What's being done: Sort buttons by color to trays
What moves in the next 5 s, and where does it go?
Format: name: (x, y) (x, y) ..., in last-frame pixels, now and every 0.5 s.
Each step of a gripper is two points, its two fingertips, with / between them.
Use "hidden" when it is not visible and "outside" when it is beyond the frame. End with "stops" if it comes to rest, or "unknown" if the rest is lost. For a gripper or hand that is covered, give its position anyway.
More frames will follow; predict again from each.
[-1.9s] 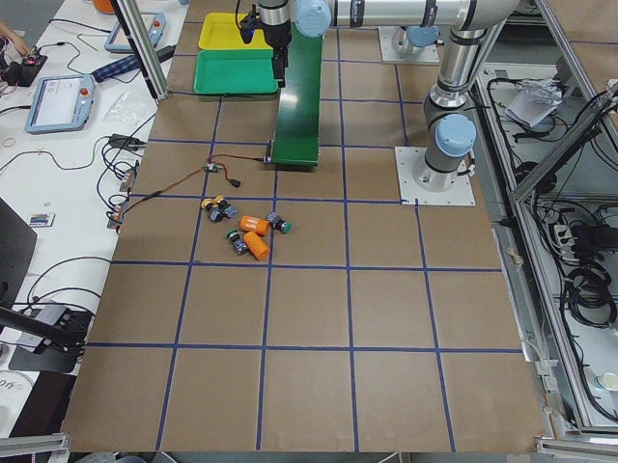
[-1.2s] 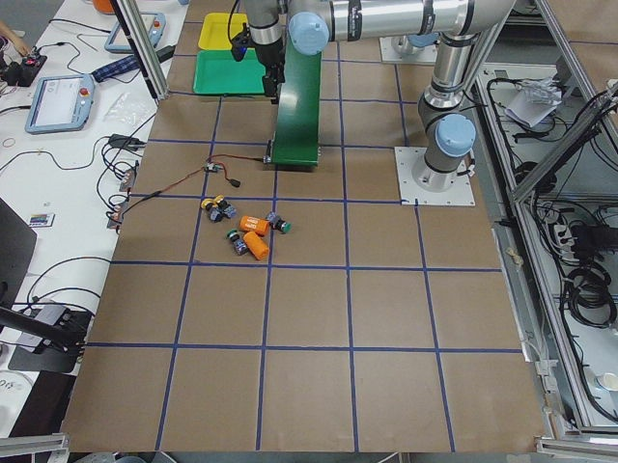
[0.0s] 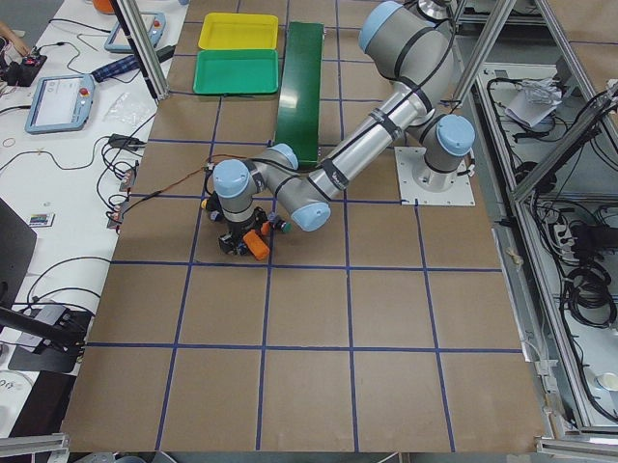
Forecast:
plain orange cylinder: (256, 245) (260, 234) (264, 222) (268, 211) (282, 181) (295, 150) (300, 135) (297, 136) hidden hidden hidden
robot's left gripper: (237, 252)/(259, 234) (246, 255)/(266, 238) (251, 253)/(263, 244) (262, 219)/(272, 207) (281, 158)/(291, 148) (296, 140)/(309, 134) (294, 141)/(307, 135) (275, 137)/(298, 126) (254, 172)/(274, 155) (247, 212)/(259, 190) (248, 235)/(258, 212)

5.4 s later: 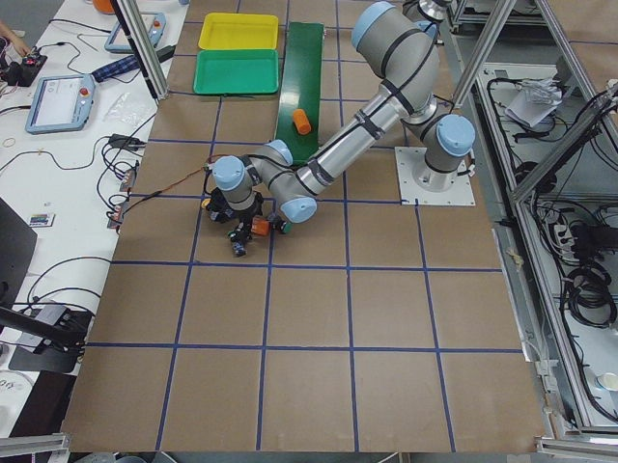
plain orange cylinder: (301, 122) (301, 118) hidden hidden hidden (300, 104) (300, 102) (300, 100) (300, 97) (300, 94) (301, 92)
orange cylinder with white print: (254, 226) (257, 217) (271, 192) (286, 165) (300, 137) (299, 136) (299, 132) (299, 129) (300, 125) (300, 122) (301, 119)
green push button: (278, 223) (278, 223) (278, 223) (278, 223) (278, 223) (278, 223) (278, 223) (278, 223) (278, 223) (279, 223) (285, 201)
robot's left gripper: (250, 238)/(260, 215) (253, 224)/(259, 212) (270, 167)/(280, 157) (294, 140)/(306, 134) (296, 138)/(309, 133) (288, 138)/(308, 131) (266, 166)/(287, 151) (270, 213)/(282, 191) (264, 228)/(274, 206) (271, 230)/(278, 214) (278, 210)/(281, 200)

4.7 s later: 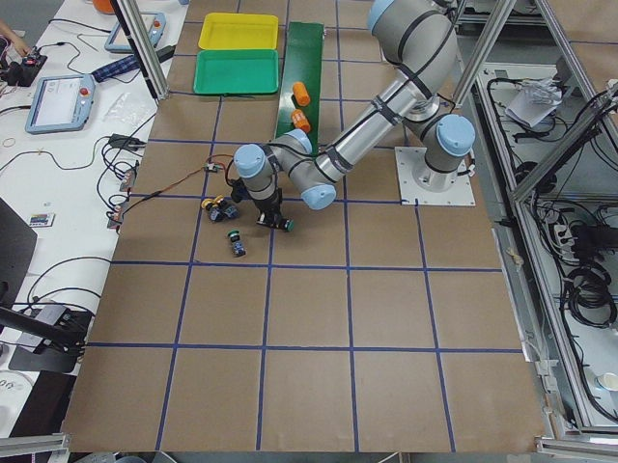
plain orange cylinder: (300, 94) (301, 90) (301, 87) (301, 84) (302, 81) (302, 78) (302, 75) (302, 72) (303, 69) stops
orange cylinder with white print: (300, 121) (301, 118) (301, 115) (301, 112) (301, 108) (301, 105) (301, 101) (301, 98) hidden hidden hidden
green push button: (280, 223) (288, 189) (296, 156) (300, 138) (300, 135) (300, 131) (301, 127) (301, 124) hidden hidden hidden
green push button: (237, 243) (237, 243) (237, 243) (237, 243) (237, 243) (237, 243) (237, 243) (238, 240) (251, 216) (264, 192) (275, 171)
robot's left gripper: (274, 226)/(279, 215) (280, 191)/(282, 181) (293, 148)/(293, 139) (288, 148)/(288, 134) (246, 174)/(255, 153) (227, 231)/(246, 210) (229, 257)/(251, 240) (231, 259)/(249, 245) (238, 251)/(246, 245) (258, 221)/(264, 213) (288, 166)/(291, 159)

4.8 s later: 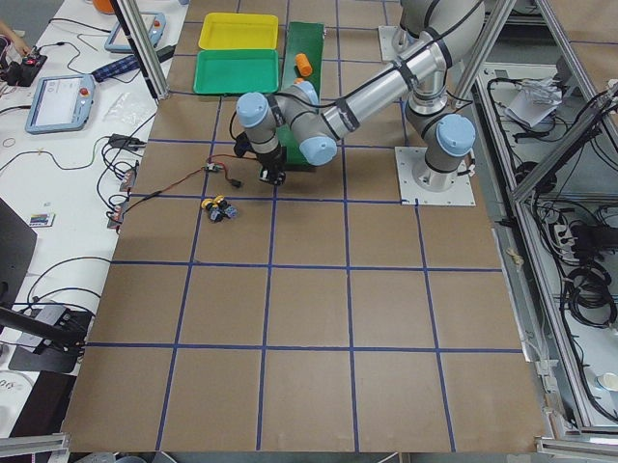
plain orange cylinder: (303, 65) hidden hidden hidden (303, 53) (303, 51) (303, 48) (303, 46) (303, 43) (303, 41) hidden
orange cylinder with white print: hidden hidden hidden (302, 82) hidden hidden hidden (301, 69) (302, 67) (302, 64) (302, 61)
green push button: hidden hidden hidden (302, 105) hidden hidden hidden (303, 92) (304, 89) (304, 86) (304, 83)
green push button: (272, 176) (279, 163) (286, 150) (293, 136) (293, 133) (293, 129) (294, 126) (294, 122) (295, 119) (295, 116) (295, 112)
robot's left gripper: (278, 185)/(282, 178) (300, 144)/(302, 137) (300, 139)/(301, 132) (297, 144)/(298, 134) (268, 160)/(274, 139) (218, 199)/(231, 178) (203, 222)/(220, 201) (211, 220)/(228, 200) (210, 222)/(227, 202) (211, 222)/(224, 206) (213, 216)/(220, 208)
robot's right gripper: outside outside outside outside outside (324, 2)/outside (313, 16)/(313, 4) (308, 44)/(309, 30) (308, 63)/(308, 49) (307, 71)/(308, 57) (308, 74)/(308, 60)

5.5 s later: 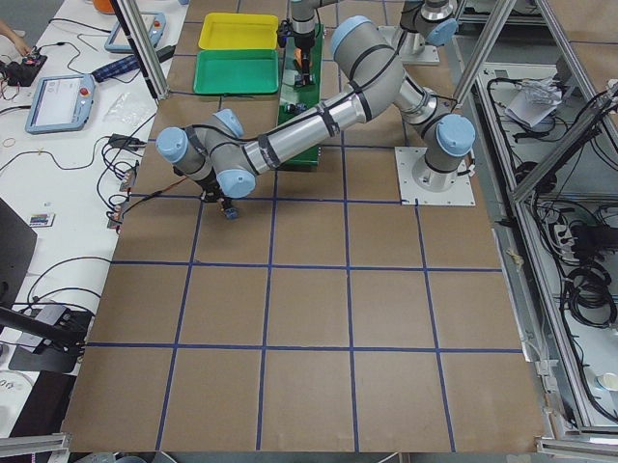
plain orange cylinder: hidden hidden (304, 29) (304, 28) (304, 25) (304, 22) (304, 20) (305, 17) (302, 16) (299, 15) hidden
orange cylinder with white print: (302, 58) (303, 55) (303, 52) (303, 49) (303, 46) (304, 44) (304, 41) (304, 38) (304, 35) (304, 33) (305, 29)
green push button: (304, 80) hidden hidden hidden (261, 45) (256, 52) (254, 59) (255, 65) stops
green push button: (295, 108) hidden hidden hidden hidden hidden hidden (297, 85) (298, 82) (298, 78) hidden
yellow push button: (210, 194) (241, 172) (272, 151) (290, 139) (294, 136) hidden hidden (295, 123) (295, 120) (295, 116) hidden
yellow push button: (227, 206) (227, 206) (227, 206) (227, 206) (227, 206) (227, 206) (227, 206) (227, 206) (228, 206) (229, 206) (248, 183)
robot's left gripper: (228, 197)/(233, 189) (265, 166)/(267, 156) (287, 147)/(288, 139) (301, 141)/(301, 133) (296, 140)/(297, 129) (266, 150)/(272, 128) (228, 193)/(247, 175) (218, 212)/(242, 201) (219, 214)/(243, 204) (229, 216)/(240, 211) (249, 188)/(256, 179)
robot's right gripper: (307, 81)/(308, 66) (306, 85)/(307, 71) (305, 83)/(306, 76) (280, 61)/(282, 55) (257, 53)/(259, 47) (254, 62)/(256, 56) (256, 66)/(258, 60) (257, 67)/(258, 60) (255, 60)/(259, 47) (276, 40)/(280, 26) (295, 49)/(299, 36)

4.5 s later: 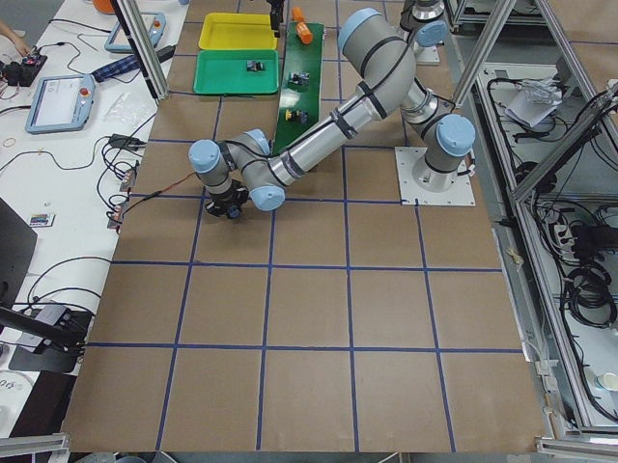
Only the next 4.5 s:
orange cylinder with white print: (304, 33) (305, 28) (305, 24) (305, 20) (304, 19) hidden hidden hidden hidden hidden
green push button: (298, 78) hidden hidden hidden hidden hidden hidden (256, 59) (253, 72) (251, 79)
yellow push button: (295, 116) hidden hidden hidden hidden hidden (298, 96) (298, 92) (298, 89) (299, 85)
yellow push button: (229, 206) (249, 182) (270, 157) (286, 138) (292, 136) (293, 132) (293, 128) (294, 125) (294, 120) (294, 117)
robot's left gripper: (230, 216)/(240, 210) (251, 185)/(257, 176) (283, 156)/(284, 146) (298, 141)/(297, 133) (299, 141)/(299, 131) (291, 133)/(293, 114) (292, 101)/(296, 83) (296, 88)/(302, 71) stops
robot's right gripper: (278, 40)/(282, 26) (296, 50)/(299, 37) (302, 66)/(304, 52) (304, 73)/(307, 59) (305, 74)/(307, 64) (299, 63)/(300, 58) (278, 52)/(280, 47) (260, 64)/(262, 59) (258, 71)/(260, 66) (257, 69)/(261, 57)

